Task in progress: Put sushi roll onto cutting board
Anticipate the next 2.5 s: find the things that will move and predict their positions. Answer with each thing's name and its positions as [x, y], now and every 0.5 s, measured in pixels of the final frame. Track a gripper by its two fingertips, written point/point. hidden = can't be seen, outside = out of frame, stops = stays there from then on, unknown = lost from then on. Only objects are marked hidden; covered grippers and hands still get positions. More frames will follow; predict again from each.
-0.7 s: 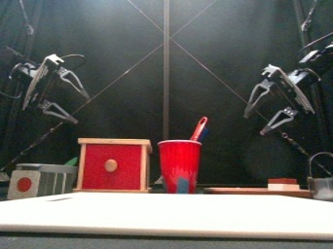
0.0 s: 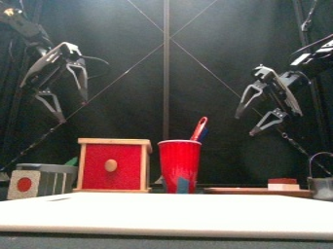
sushi roll with red center: [40, 184] [40, 184] [42, 167] [84, 147] [161, 157] [172, 181]
left gripper: [63, 123]/[85, 104] [27, 169]/[67, 156] [30, 167]/[63, 162] [74, 157]/[103, 155] [149, 167]/[185, 164] [139, 151]/[176, 134]
right gripper: [236, 118]/[251, 135] [235, 124]/[249, 139] [236, 125]/[250, 140] [237, 125]/[250, 141] [238, 124]/[251, 140] [242, 122]/[255, 139]

